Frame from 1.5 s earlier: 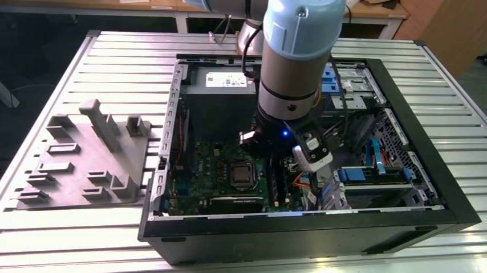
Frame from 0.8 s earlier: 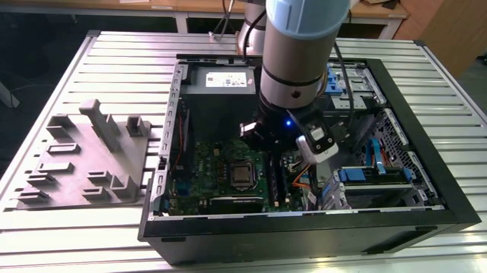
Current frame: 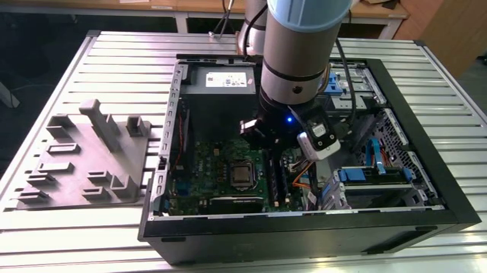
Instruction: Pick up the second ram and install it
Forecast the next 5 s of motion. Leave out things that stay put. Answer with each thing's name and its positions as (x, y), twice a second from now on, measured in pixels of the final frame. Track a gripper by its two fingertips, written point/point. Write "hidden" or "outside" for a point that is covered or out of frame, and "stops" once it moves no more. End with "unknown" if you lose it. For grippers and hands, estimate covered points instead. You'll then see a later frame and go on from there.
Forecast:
gripper: (277, 156)/(270, 156) (275, 156)/(272, 156) (274, 156)/(274, 156) (274, 156)/(274, 156) (274, 155)/(273, 155) (273, 153)/(273, 153) (273, 152)/(273, 152) (273, 152)/(273, 152) (274, 149)/(274, 149) stops

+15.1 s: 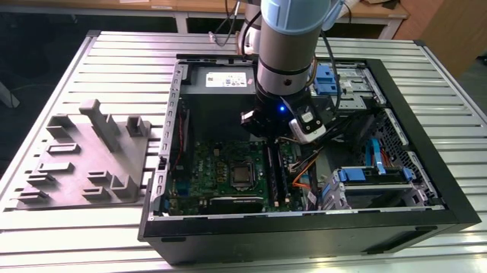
gripper: (270, 144)/(269, 144) (270, 143)/(270, 143) (270, 140)/(270, 140) (271, 139)/(271, 139) (271, 140)/(271, 140) (272, 145)/(272, 145) (273, 152)/(273, 152) (274, 159)/(274, 159) (275, 165)/(274, 165) (275, 170)/(275, 170) (276, 172)/(276, 172)

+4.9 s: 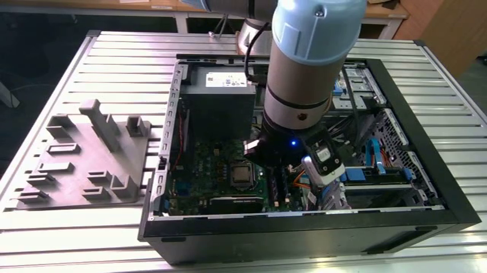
gripper: (276, 172)/(276, 172) (276, 173)/(276, 173) (276, 175)/(276, 175) (276, 177)/(276, 177) (276, 178)/(276, 178) (276, 179)/(276, 179) stops

